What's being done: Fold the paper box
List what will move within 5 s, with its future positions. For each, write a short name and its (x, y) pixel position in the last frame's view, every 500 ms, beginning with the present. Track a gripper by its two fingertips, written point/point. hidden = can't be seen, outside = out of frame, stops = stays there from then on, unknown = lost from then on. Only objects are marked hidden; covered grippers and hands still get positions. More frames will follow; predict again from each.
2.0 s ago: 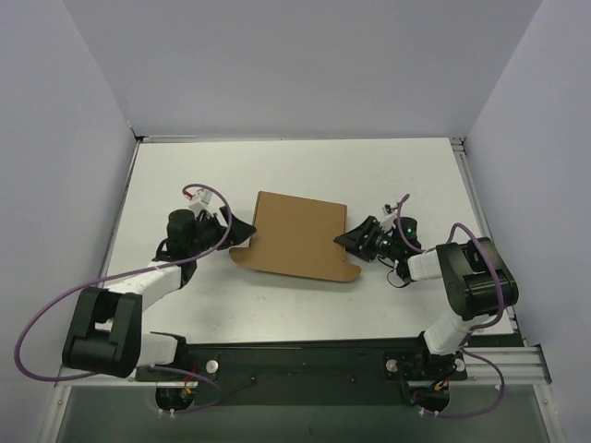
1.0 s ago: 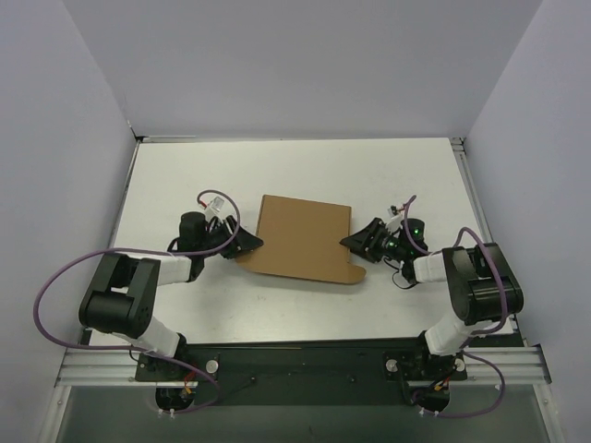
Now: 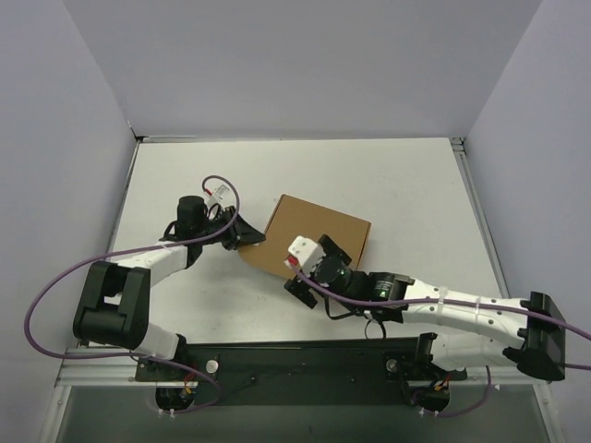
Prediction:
brown cardboard box: (312, 243) (312, 245) (312, 247) (316, 246) (320, 239) (317, 244) (323, 243) (325, 246) (322, 255) (320, 262) (320, 265)
robot's left gripper: (262, 239)/(265, 236) (260, 242)/(263, 240) (259, 242)/(262, 239) (242, 226)/(251, 215) (213, 212)/(232, 209) (209, 207)/(230, 208) (221, 176)/(238, 191) (250, 188)/(262, 209) (262, 194)/(272, 214) (268, 203)/(272, 211) (268, 219)/(268, 219)
robot's right gripper: (299, 282)/(320, 255) (294, 286)/(308, 260) (301, 276)/(310, 257) (309, 270)/(313, 261) (317, 262)/(319, 257) (318, 248)/(319, 245) (320, 243)/(321, 241) (322, 239)/(322, 239) (321, 244)/(321, 244) (321, 245)/(322, 245) (332, 234)/(345, 224)

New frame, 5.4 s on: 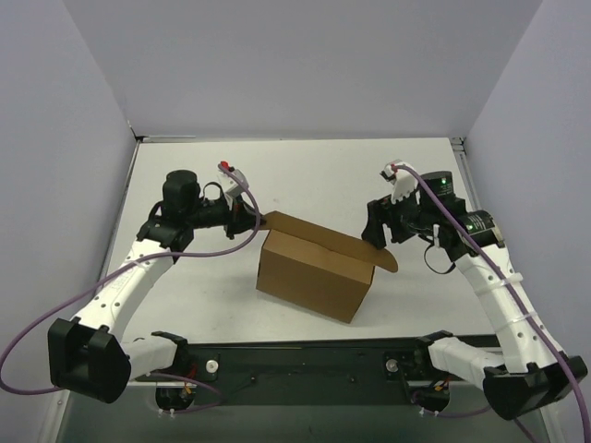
brown cardboard box: (319, 267) (316, 268) (313, 269) (311, 269) (313, 264) (316, 255) (316, 243) (318, 241) (320, 241) stops
robot's left gripper: (266, 219)/(266, 219) (263, 220)/(263, 220) (262, 219)/(262, 219) (261, 218)/(261, 218) (262, 217)/(262, 217) (260, 207)/(260, 207) (261, 212)/(261, 212) (268, 214)/(268, 214) (270, 218)/(270, 218) (270, 222)/(270, 222) (273, 223)/(273, 223)
robot's right gripper: (364, 234)/(384, 223) (372, 240)/(392, 234) (370, 254)/(388, 249) (366, 267)/(380, 261) (376, 262)/(379, 261) (372, 238)/(372, 238) (370, 228)/(371, 228) (376, 228)/(376, 228) stops

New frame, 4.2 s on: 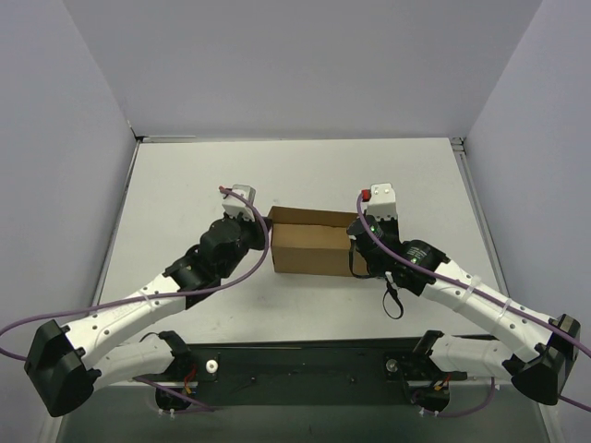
brown cardboard box: (321, 242) (323, 243) (324, 244) (327, 246) (330, 247) (333, 248) stops
robot's left gripper: (270, 221)/(270, 221) (271, 222)/(271, 222) (274, 226)/(274, 226) (276, 229)/(276, 229) (279, 232)/(279, 232) (285, 232)/(285, 232) (288, 232)/(288, 232) (288, 234)/(288, 234) (288, 234)/(288, 234) (286, 236)/(286, 236) (284, 237)/(284, 237)
robot's right gripper: (378, 228)/(379, 227) (378, 228)/(379, 227) (381, 228)/(382, 228) (383, 229)/(383, 229) (385, 230)/(385, 230) (390, 231)/(390, 231) stops

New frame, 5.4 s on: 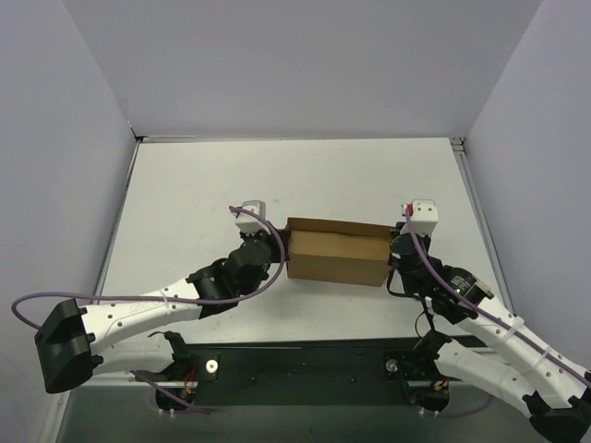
robot's left gripper: (286, 236)/(286, 236) (287, 237)/(287, 237) (288, 237)/(288, 237) (285, 239)/(288, 239) (263, 255)/(281, 259) (259, 253)/(282, 261) (265, 228)/(284, 237) (270, 222)/(286, 230) (275, 219)/(288, 225) (283, 224)/(286, 226) (281, 222)/(286, 225)

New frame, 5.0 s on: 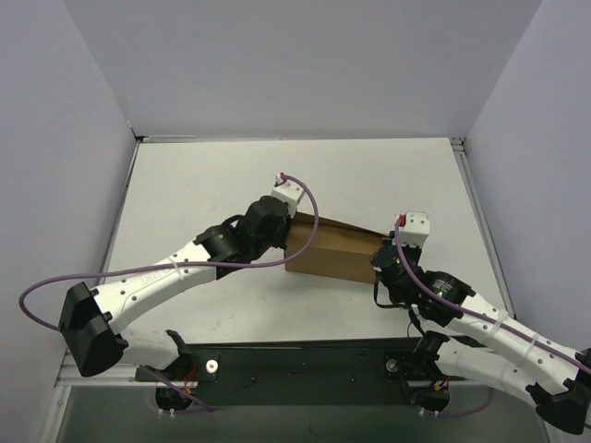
robot's left gripper: (281, 222)/(286, 224) (284, 223)/(284, 223) (286, 223)/(286, 223) (287, 223)/(287, 223) (290, 223)/(290, 223) (289, 223)/(289, 223) (289, 226)/(289, 226) (289, 228)/(289, 228) (288, 231)/(288, 231) (288, 234)/(288, 234) (279, 239)/(302, 248)

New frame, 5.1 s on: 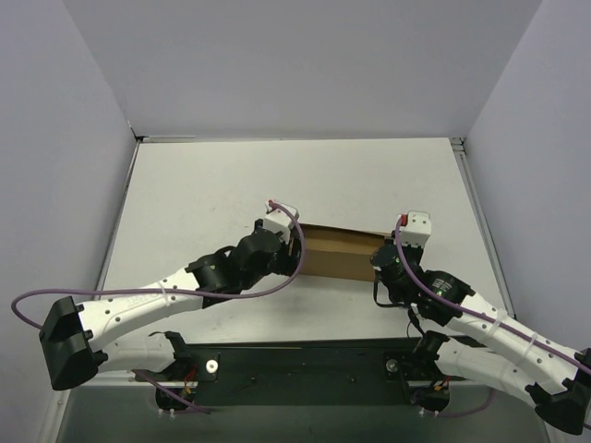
robot's left gripper: (279, 243)/(302, 253) (259, 221)/(281, 223) (275, 212)/(294, 210) (279, 215)/(293, 213) (270, 233)/(287, 231) (267, 215)/(284, 212) (277, 218)/(293, 215) (281, 221)/(291, 219) (283, 223)/(286, 222) stops
robot's right gripper: (393, 246)/(394, 246) (393, 247)/(394, 247) (393, 248)/(394, 248) (393, 248)/(394, 248) (393, 247)/(393, 247) (393, 247)/(393, 247) (393, 247)/(393, 247) (392, 247)/(392, 247) (391, 247)/(392, 247) (378, 252)/(400, 253) (392, 236)/(416, 241)

